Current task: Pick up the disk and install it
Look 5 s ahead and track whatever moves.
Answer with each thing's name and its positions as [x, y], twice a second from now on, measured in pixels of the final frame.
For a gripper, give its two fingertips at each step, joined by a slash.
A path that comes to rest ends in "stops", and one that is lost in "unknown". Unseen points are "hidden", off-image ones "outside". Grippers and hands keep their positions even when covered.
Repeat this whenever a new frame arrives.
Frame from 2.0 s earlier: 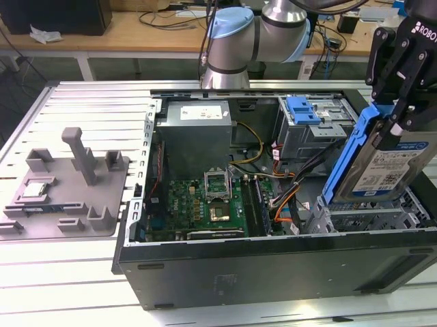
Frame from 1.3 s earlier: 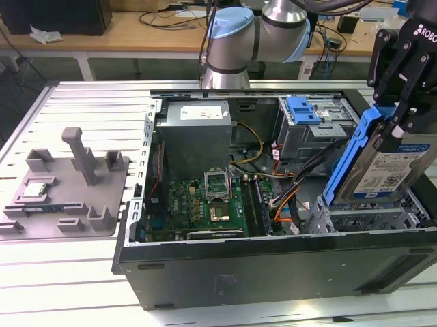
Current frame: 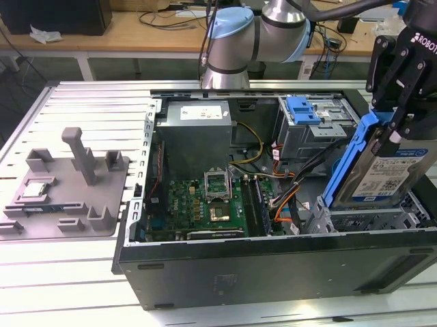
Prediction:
hard disk in blue caddy: [382, 165] [381, 167] [379, 169] [378, 170] [377, 172] [376, 173] [375, 174] [374, 176] [374, 177] stops
gripper: [370, 138]/[381, 154] [369, 140]/[379, 156] [368, 142]/[378, 158] [367, 144]/[377, 159] [366, 145]/[376, 161] [365, 147]/[375, 162] [364, 148]/[374, 163] [364, 149]/[373, 165] [363, 150]/[373, 166] [362, 152]/[372, 167] [361, 153]/[371, 169]

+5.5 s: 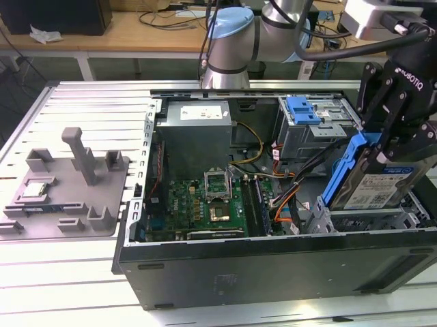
hard disk in blue caddy: [371, 181] [370, 182] [369, 183] [369, 184] [359, 205] [350, 225] stops
gripper: [360, 155]/[370, 170] [360, 156]/[369, 172] [359, 157]/[368, 173] [359, 158]/[367, 174] [358, 158]/[367, 174] [357, 155]/[370, 177] [355, 148]/[374, 181] stops

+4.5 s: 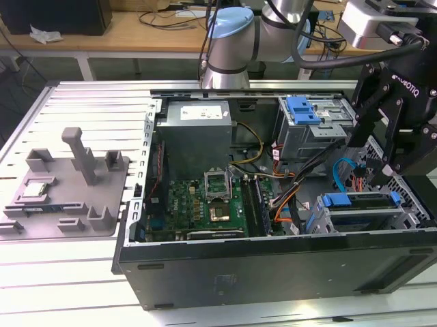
gripper: [355, 148]/[375, 182] [355, 148]/[374, 180] [354, 148]/[377, 175] [356, 145]/[375, 171] [358, 146]/[377, 171] [360, 146]/[379, 169] [358, 137]/[376, 157] [360, 132]/[378, 151] [368, 131]/[386, 149] [378, 133]/[391, 146] [382, 137]/[391, 146]

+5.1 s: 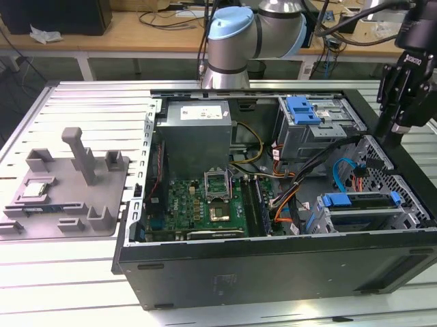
gripper: [380, 138]/[388, 147] [378, 139]/[384, 148] [382, 142]/[389, 150] [378, 142]/[384, 149] [375, 146]/[381, 153] [377, 149]/[385, 156] [371, 152]/[380, 159] [369, 154]/[375, 161] [370, 157]/[377, 165] stops

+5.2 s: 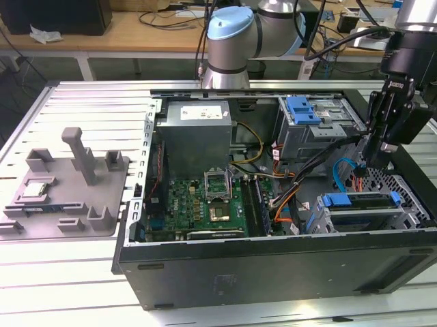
gripper: [370, 159]/[377, 166] [371, 159]/[378, 166] [370, 159]/[377, 167] [371, 163]/[374, 165] [372, 163]/[373, 165] [368, 163]/[369, 165] [370, 164]/[372, 165] [373, 166]/[374, 167] [374, 167]/[376, 169] stops

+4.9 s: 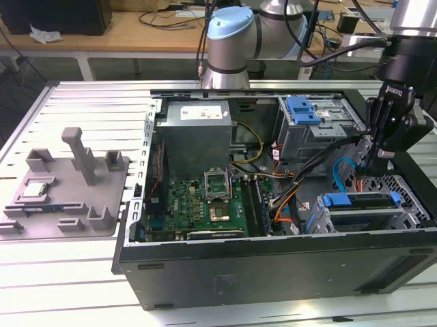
gripper: [373, 169]/[375, 171] [374, 169]/[375, 171] [375, 172]/[377, 174] [375, 174]/[377, 177] [376, 174]/[378, 177] [376, 175]/[378, 178] stops

